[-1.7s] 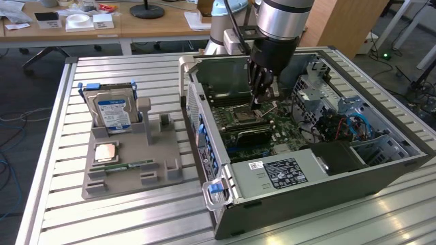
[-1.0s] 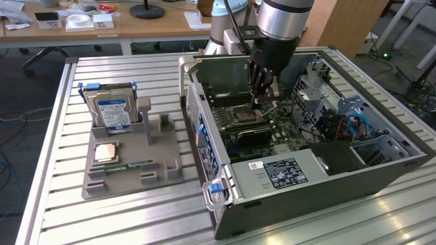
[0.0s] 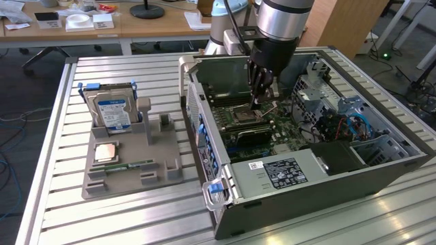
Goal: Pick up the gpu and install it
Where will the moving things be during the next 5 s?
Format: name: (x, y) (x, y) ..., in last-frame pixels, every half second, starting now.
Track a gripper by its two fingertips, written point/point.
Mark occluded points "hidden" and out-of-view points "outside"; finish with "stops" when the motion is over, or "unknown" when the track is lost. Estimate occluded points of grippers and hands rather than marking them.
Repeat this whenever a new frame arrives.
gripper: (254, 108)/(254, 108) (254, 108)/(254, 109) (253, 111)/(253, 111) (252, 114)/(252, 114) (251, 115)/(251, 115) (249, 117)/(249, 117) (249, 119)/(249, 119) (249, 119)/(249, 119) (248, 119)/(248, 119) (248, 121)/(248, 121) (247, 123)/(247, 123)

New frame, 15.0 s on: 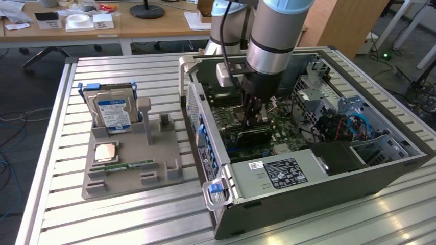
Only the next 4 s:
gripper: (246, 129)/(246, 129) (247, 127)/(247, 127) (247, 127)/(247, 127) (247, 126)/(247, 126) (247, 125)/(247, 125) (248, 123)/(248, 123) (249, 120)/(249, 120) (250, 116)/(250, 117) (251, 113)/(251, 114)

